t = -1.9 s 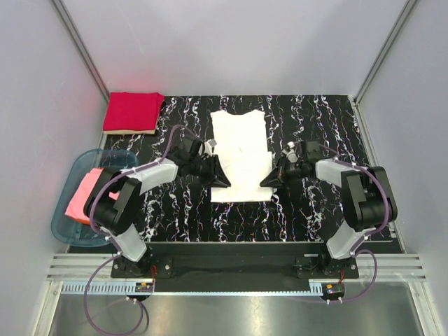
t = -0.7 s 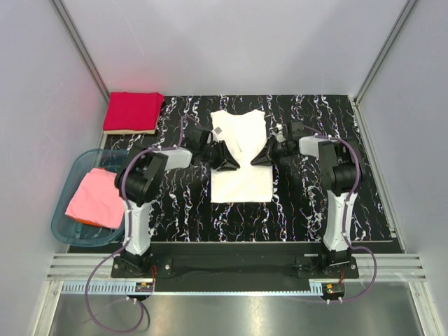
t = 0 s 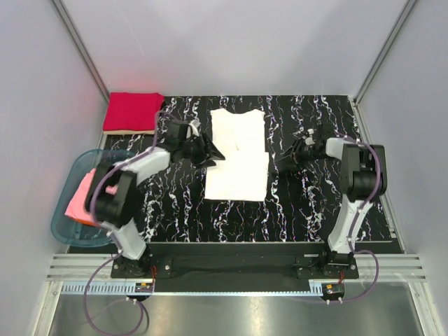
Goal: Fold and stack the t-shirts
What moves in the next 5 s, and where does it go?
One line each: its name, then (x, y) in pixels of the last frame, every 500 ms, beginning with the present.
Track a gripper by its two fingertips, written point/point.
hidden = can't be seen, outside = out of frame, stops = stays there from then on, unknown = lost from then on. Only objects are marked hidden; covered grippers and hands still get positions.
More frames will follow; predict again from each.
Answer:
white t-shirt: (238, 156) (238, 156) (238, 156) (238, 156) (239, 161) (241, 176) (242, 191) (241, 181) (240, 172) (240, 167) (240, 165)
robot's left gripper: (216, 164)/(225, 158) (202, 200)/(209, 191) (205, 201)/(210, 192) (207, 200)/(210, 193) (208, 200)/(208, 200) (212, 213)/(212, 213) (212, 220)/(212, 220) (209, 179)/(209, 179) (209, 145)/(209, 145) (210, 142)/(210, 142) (204, 141)/(210, 135)
robot's right gripper: (275, 161)/(278, 166) (262, 201)/(269, 213) (260, 195)/(263, 205) (262, 195)/(264, 202) (264, 200)/(264, 200) (274, 220)/(274, 220) (280, 230)/(280, 230) (274, 182)/(274, 182) (270, 149)/(270, 149) (268, 143)/(268, 143) (271, 129)/(276, 138)

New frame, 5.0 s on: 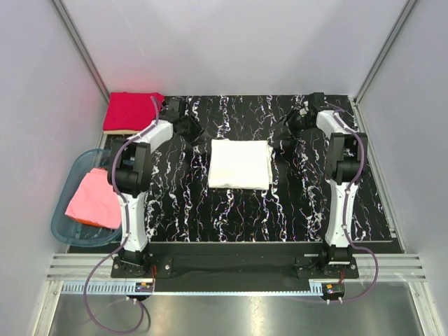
robot's left gripper: (205, 141)/(210, 136) (219, 140)/(225, 136) (236, 156)/(241, 151) (238, 150)/(241, 148) (235, 161)/(238, 159) (240, 174)/(243, 172) (229, 179)/(233, 177) (218, 186)/(222, 184) (235, 174)/(239, 172) (241, 176)/(246, 174) (217, 146)/(221, 142)
robot's right gripper: (270, 129)/(275, 138) (264, 134)/(265, 136) (257, 144)/(257, 145) (254, 146)/(256, 148) (253, 184)/(253, 184) (256, 185)/(256, 186) (261, 183)/(261, 184) (241, 184)/(242, 185) (262, 160)/(262, 161) (266, 151)/(267, 152) (266, 142)/(267, 143)

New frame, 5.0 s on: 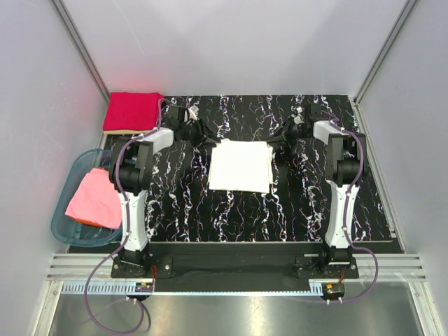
robot's left gripper: (217, 145)/(221, 142) (218, 144)/(221, 139) (197, 145)/(203, 140) (167, 167)/(174, 158) (158, 173)/(167, 159) (157, 173)/(168, 155) (164, 171)/(175, 152) (195, 165)/(205, 148) (210, 166)/(219, 149) (219, 162)/(225, 145) (223, 156)/(223, 156)
robot's right gripper: (266, 141)/(267, 143) (265, 142)/(267, 145) (257, 146)/(270, 150) (234, 204)/(245, 190) (224, 203)/(226, 185) (218, 193)/(218, 187) (219, 189)/(219, 189) (227, 178)/(227, 178) (233, 171)/(233, 171) (232, 168)/(232, 168) (228, 172)/(230, 167)

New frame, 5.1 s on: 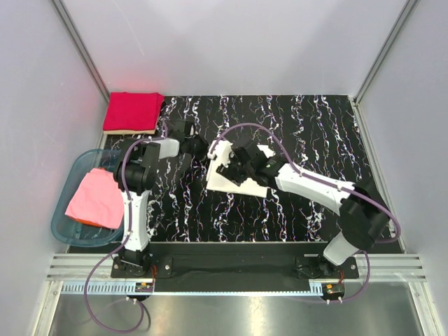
white t-shirt: (239, 169) (207, 158) (172, 132) (159, 120) (151, 111) (145, 105) (142, 103) (141, 102) (139, 104) (138, 107) (136, 110)
robot's left gripper: (222, 155)/(222, 155) (196, 137)/(197, 137) (166, 107)/(167, 107) (156, 97)/(156, 97) (148, 86)/(148, 86) (136, 84)/(136, 84) (138, 79)/(138, 79) (131, 80)/(131, 80) (126, 84)/(126, 84) (123, 86)/(123, 86) (104, 92)/(122, 89)
robot's right gripper: (227, 177)/(234, 165) (249, 190)/(263, 174) (253, 194)/(267, 179) (251, 198)/(264, 183) (249, 200)/(262, 184) (247, 201)/(258, 184) (245, 200)/(257, 184) (244, 200)/(255, 184) (241, 197)/(252, 182) (237, 195)/(249, 181) (235, 195)/(247, 181)

